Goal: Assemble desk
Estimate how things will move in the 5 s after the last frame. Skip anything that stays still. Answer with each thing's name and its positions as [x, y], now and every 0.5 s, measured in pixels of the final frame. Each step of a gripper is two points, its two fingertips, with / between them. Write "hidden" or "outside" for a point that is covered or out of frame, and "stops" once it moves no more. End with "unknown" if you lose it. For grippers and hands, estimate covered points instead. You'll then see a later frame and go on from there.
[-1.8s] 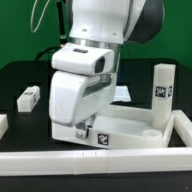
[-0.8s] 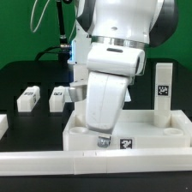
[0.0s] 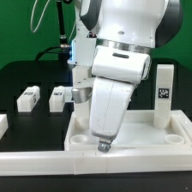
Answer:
gripper: [104, 149]/[106, 144] [102, 152]/[106, 138] [100, 153]/[105, 138] [93, 121]/[102, 109] [76, 103]/[99, 97] [37, 81]/[71, 78] [6, 72]/[45, 72] [3, 81]/[36, 83] [9, 80]/[39, 84] [10, 82]/[36, 82] [15, 88]/[39, 88]

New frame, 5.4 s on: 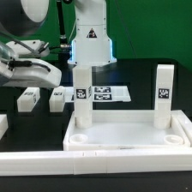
white desk leg: [58, 99] [58, 99] [58, 99] [58, 99] [58, 99] [59, 99] [59, 99] [57, 91] [57, 74] [67, 61] [93, 53]
gripper: [22, 86]/[45, 86] [25, 88]/[48, 89] [34, 91]/[57, 92] [36, 96]/[60, 97] [39, 99]/[63, 101] [41, 101]/[62, 102] [46, 101]/[56, 102] [46, 101]/[56, 102] [42, 70]/[52, 70] [46, 63]/[57, 63] [82, 42]/[94, 42]

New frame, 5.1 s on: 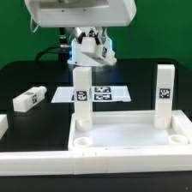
white desk top with two legs: [129, 129] [129, 129] [129, 129] [129, 129] [129, 129] [129, 129] [129, 129] [129, 129] [128, 129] [127, 129] [125, 129]
white desk leg: [98, 51] [105, 43] [125, 47] [152, 56] [177, 70] [179, 79] [180, 83] [182, 96] [183, 105] [182, 107] [180, 108]
gripper: [86, 41]/[99, 41] [93, 32]/[107, 32] [93, 17]/[110, 15] [148, 28]/[167, 26] [169, 38]/[188, 35] [172, 50]/[190, 49] [172, 55]/[190, 54] [174, 70]/outside [178, 74]/outside [179, 79]/outside [175, 80]/outside

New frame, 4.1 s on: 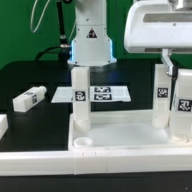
white desk top with two legs: [128, 129] [126, 129] [125, 129] [123, 129] [123, 129] [123, 129] [123, 129] [123, 129] [123, 129] [123, 129] [125, 129]
white desk leg: [183, 107] [181, 107] [180, 108] [179, 109] [181, 109] [183, 109] stops
gripper: [178, 76]/outside [179, 79]/outside [175, 80]/outside [173, 80]/[190, 80] [161, 79]/outside [161, 79]/outside [159, 68]/outside [156, 58]/outside [172, 68]/outside [169, 85]/outside [178, 87]/outside

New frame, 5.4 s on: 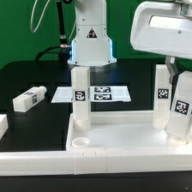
white desk leg: [182, 109] [182, 108] [185, 108] [189, 108] [189, 108] [189, 108] [188, 108] [184, 108] [180, 109] [178, 109] [178, 109]
gripper: [180, 86]/outside [177, 85]/[190, 89] [184, 84]/[190, 87] [182, 84]/outside [184, 85]/outside [181, 88]/outside [187, 89]/outside [176, 90]/outside [177, 91]/[185, 94] [171, 90]/[190, 94] [160, 91]/outside

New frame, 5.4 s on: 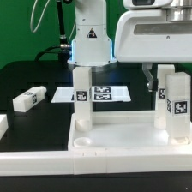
white desk leg: [179, 109] [179, 108] [179, 109] [180, 110] [180, 110] stops
gripper: [159, 90]/outside [168, 90]/outside [168, 93]/[183, 96] [171, 92]/[176, 96] [167, 88]/outside [159, 90]/outside [159, 95]/outside [171, 94]/[190, 96] [174, 94]/[188, 99] [181, 94]/[187, 99] [176, 92]/outside

